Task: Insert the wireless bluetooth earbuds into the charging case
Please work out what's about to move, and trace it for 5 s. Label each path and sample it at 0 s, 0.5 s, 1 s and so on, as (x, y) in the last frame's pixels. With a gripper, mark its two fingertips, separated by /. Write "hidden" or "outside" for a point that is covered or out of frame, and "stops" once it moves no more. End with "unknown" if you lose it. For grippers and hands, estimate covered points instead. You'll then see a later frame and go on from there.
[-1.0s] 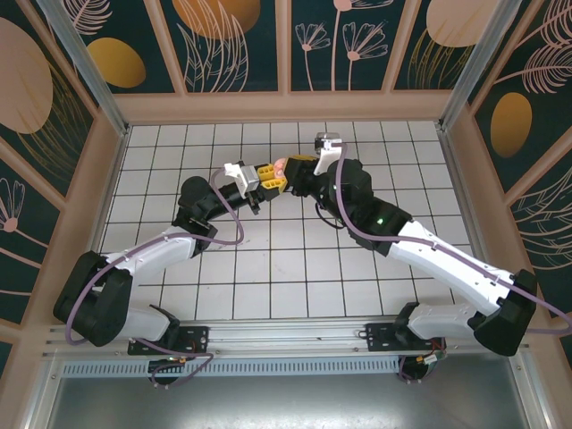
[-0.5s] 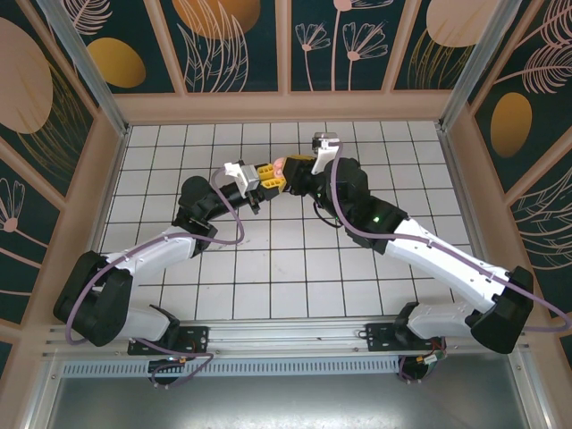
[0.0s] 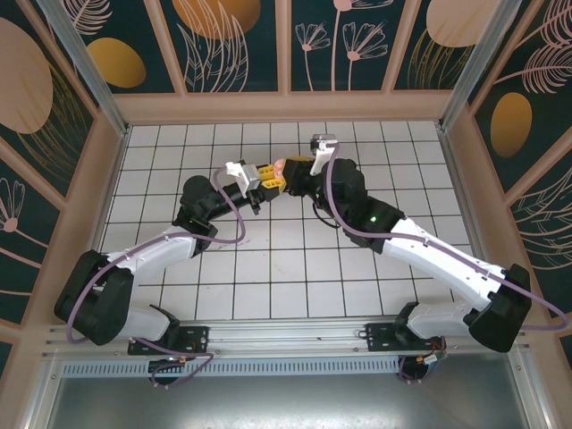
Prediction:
pink round charging case: (282, 168) (282, 168) (281, 166) (282, 166) (285, 172) (287, 180) (290, 192) (294, 184) (303, 182) (306, 179) hidden
robot's left gripper: (283, 172)/(286, 178) (281, 172)/(284, 177) (281, 170)/(284, 176) (283, 168)/(285, 174) (284, 177)/(287, 182) (286, 181)/(288, 187) (293, 192)/(295, 198) (289, 182)/(292, 185) (300, 189)/(303, 189) (303, 180)/(306, 179) (303, 182)/(307, 181)
robot's right gripper: (287, 161)/(291, 161) (283, 165)/(287, 165) (281, 163)/(298, 163) (284, 153)/(305, 155) (308, 141)/(311, 142) (287, 159)/(288, 159) (296, 181)/(296, 181) (325, 185)/(328, 186) (333, 197)/(337, 198) (335, 199)/(340, 201) (335, 200)/(341, 202)

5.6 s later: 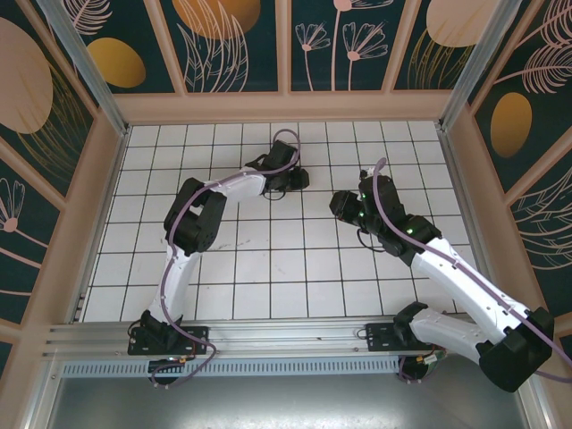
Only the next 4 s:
robot's left gripper: (297, 182)/(305, 181) (295, 181)/(307, 180) (292, 171)/(306, 170) (268, 129)/(299, 129) (220, 150)/(255, 154) (180, 176)/(218, 179) (154, 202)/(189, 199) (160, 200)/(194, 200) (160, 198)/(192, 198)
robot's right gripper: (335, 199)/(342, 202) (335, 199)/(343, 201) (335, 199)/(343, 201) (340, 181)/(363, 190) (378, 164)/(410, 180) (402, 166)/(432, 185) (405, 181)/(438, 194) (395, 192)/(426, 201) (390, 197)/(420, 203)

